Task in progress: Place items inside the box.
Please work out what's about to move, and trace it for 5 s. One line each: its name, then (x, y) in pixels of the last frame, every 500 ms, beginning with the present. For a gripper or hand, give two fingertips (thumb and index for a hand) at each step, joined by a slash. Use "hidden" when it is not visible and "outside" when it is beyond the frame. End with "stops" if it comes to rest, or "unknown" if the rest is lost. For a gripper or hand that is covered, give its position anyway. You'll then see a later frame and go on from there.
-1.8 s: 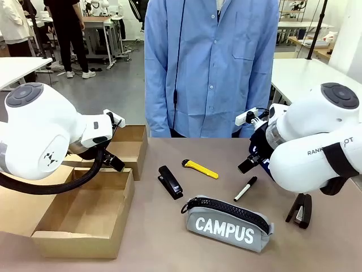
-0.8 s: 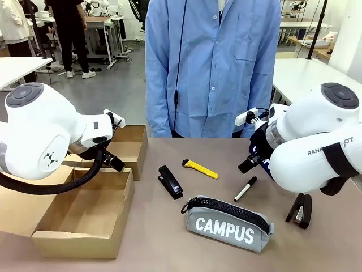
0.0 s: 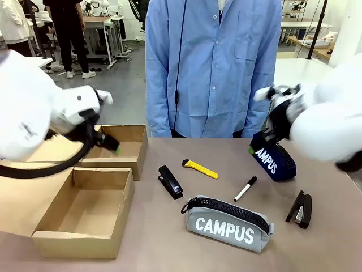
black stapler: (300, 210) (300, 210) (300, 210) (300, 210) (300, 210) (299, 210) (241, 150) (157, 115) (119, 135) (110, 152) (110, 152)
hand on the left: outside outside outside outside outside (166, 141)/(160, 147) (187, 118)/(180, 135) (162, 114)/(146, 120) (130, 130)/(111, 129) (124, 138)/(107, 142) outside
hand on the right: outside outside outside (235, 135)/(239, 138) (245, 121)/(246, 128) (275, 182)/(284, 198) (237, 145)/(240, 164) (209, 106)/(205, 121) (224, 125)/(223, 134) (233, 142)/(237, 148) (230, 142)/(234, 148)
robot's left gripper: (118, 152)/(96, 145) (59, 115)/(46, 123) outside outside outside stops
robot's right gripper: (272, 141)/(251, 150) outside/(357, 109) outside outside outside outside outside outside outside (342, 203)/(341, 210) (328, 202)/(325, 213)

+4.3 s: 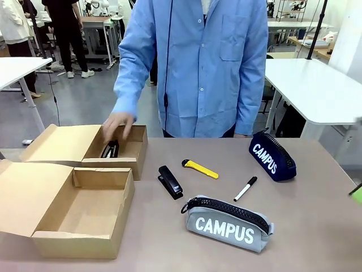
gray CAMPUS pencil case: (228, 223) (228, 223) (228, 223) (228, 223) (228, 223) (214, 176) (195, 118) (161, 131) (128, 144) (125, 147) (130, 148)
hand on the left: (124, 138)/(107, 142) outside outside outside outside outside (190, 101)/(184, 108) (161, 118)/(153, 120) (131, 134)/(121, 131) (131, 140)/(118, 139) (139, 144)/(123, 147)
hand on the right: (234, 142)/(238, 148) (231, 142)/(235, 148) (228, 147)/(231, 154) (221, 172)/(221, 183) (214, 196)/(210, 212) (203, 156)/(200, 170) (190, 100)/(191, 110) (213, 119)/(215, 127) (235, 138)/(238, 144) outside outside
robot's right gripper: (356, 198)/(359, 198) (344, 204)/(343, 210) (285, 199)/(275, 213) (278, 201)/(266, 217) (267, 185)/(254, 197) outside outside outside outside outside outside/(361, 195)

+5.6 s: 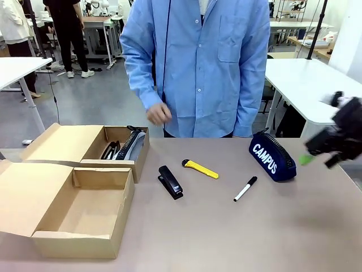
white marker with black cap: (245, 189) (245, 189) (245, 189) (245, 189) (245, 189) (229, 167) (192, 114) (151, 133) (110, 152) stops
hand on the left: (171, 117)/(166, 122) outside outside outside outside outside (192, 116)/(195, 120) (151, 127)/(145, 130) (110, 138)/(95, 140) (143, 116)/(140, 121) outside
hand on the right: outside (228, 142)/(232, 148) (229, 142)/(233, 148) (227, 146)/(231, 154) (230, 165)/(234, 174) (228, 163)/(232, 170) (193, 111)/(194, 116) outside outside outside outside
robot's right gripper: (331, 169)/(306, 164) (297, 163)/(274, 157) (302, 155)/(278, 149) (296, 148)/(272, 146) (297, 150)/(274, 146) (332, 160)/(321, 142) (343, 176)/(353, 152) (334, 166)/(340, 144) (300, 147)/(288, 134) (286, 148)/(265, 144) (289, 153)/(266, 151)

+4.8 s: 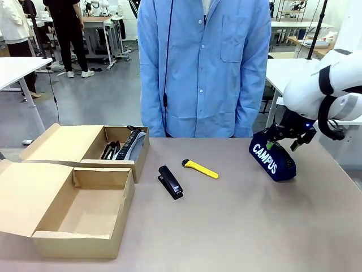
yellow utility knife: (200, 169) (200, 169) (200, 169) (200, 169) (200, 169) (200, 169) (196, 141) (127, 135) hidden hidden hidden
navy CAMPUS pencil case: (273, 156) (273, 156) (273, 156) (275, 155) (296, 166) (321, 181) (328, 188) (236, 172) (145, 171) (124, 171) (77, 163)
hand on the left: outside outside outside outside outside (211, 172)/(202, 172) (196, 139)/(195, 148) (126, 134)/(119, 139) (112, 137)/(101, 142) (146, 123)/(136, 130) (171, 135)/(166, 138)
hand on the right: outside (228, 142)/(232, 148) outside outside outside (239, 141)/(243, 147) outside outside outside outside outside
robot's right gripper: (291, 150)/(268, 147) (286, 155)/(265, 153) (284, 157)/(269, 157) (279, 158)/(275, 158) (297, 153)/(295, 153) (333, 180)/(332, 180) (338, 189)/(338, 189) (265, 173)/(265, 174) (144, 178)/(142, 177) (147, 175)/(145, 174) (74, 158)/(71, 156)

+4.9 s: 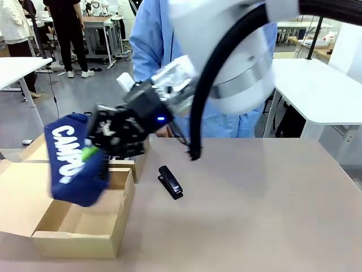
navy CAMPUS pencil case: (78, 159) (73, 178) (69, 197) (64, 202) (67, 209) (73, 212) (74, 211) (76, 211) stops
cardboard box with hinged lid: (91, 150) (91, 150) (91, 150) (91, 150) (91, 150) (91, 150) (91, 150) (91, 150) (110, 142) (114, 149) (115, 151)
hand on the left: (171, 135)/(166, 138) outside outside outside outside outside outside outside outside outside (147, 126)/(137, 126)
robot's right gripper: (91, 162)/(88, 160) (72, 183)/(69, 181) (76, 192)/(73, 190) (72, 199)/(69, 198) (72, 201)/(69, 200) (78, 209)/(76, 208) (78, 211)/(75, 210) (90, 213)/(65, 203) (92, 213)/(62, 201) (85, 212)/(51, 199) (118, 233)/(70, 227)

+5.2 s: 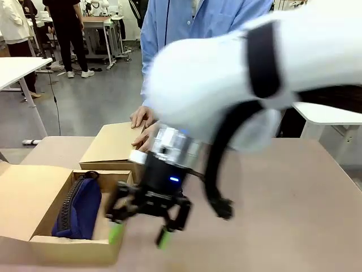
hand on the left: (147, 126)/(137, 126) (148, 127)/(140, 129) (151, 124)/(143, 126) (156, 121)/(148, 125) (162, 138)/(155, 142) outside outside outside outside outside outside
hand on the right: (132, 144)/(137, 153) (135, 149)/(137, 157) (139, 146)/(143, 159) (159, 136)/(165, 153) (219, 124)/(221, 130) (231, 139)/(235, 145) outside outside outside outside outside
robot's right gripper: (148, 244)/(103, 237) (182, 257)/(144, 239) (209, 217)/(184, 188) (278, 154)/(283, 116) (346, 158)/(360, 121) (328, 153)/(341, 116) (329, 153)/(341, 116) (271, 150)/(267, 120) (212, 165)/(190, 156) (207, 170)/(184, 167) (190, 186)/(166, 190)

